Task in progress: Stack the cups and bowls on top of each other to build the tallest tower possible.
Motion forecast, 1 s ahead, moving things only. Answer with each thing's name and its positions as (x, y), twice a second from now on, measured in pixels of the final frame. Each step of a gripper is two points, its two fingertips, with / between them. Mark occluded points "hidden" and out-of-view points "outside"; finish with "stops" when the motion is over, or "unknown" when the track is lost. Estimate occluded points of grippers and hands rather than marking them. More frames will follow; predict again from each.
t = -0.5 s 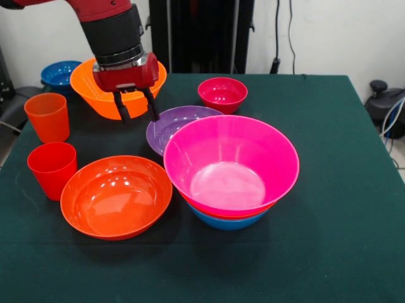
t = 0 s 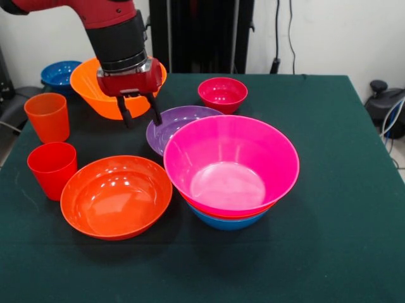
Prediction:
gripper: (157, 125)/(137, 126) (163, 132)/(143, 134) (167, 141)/(148, 143)

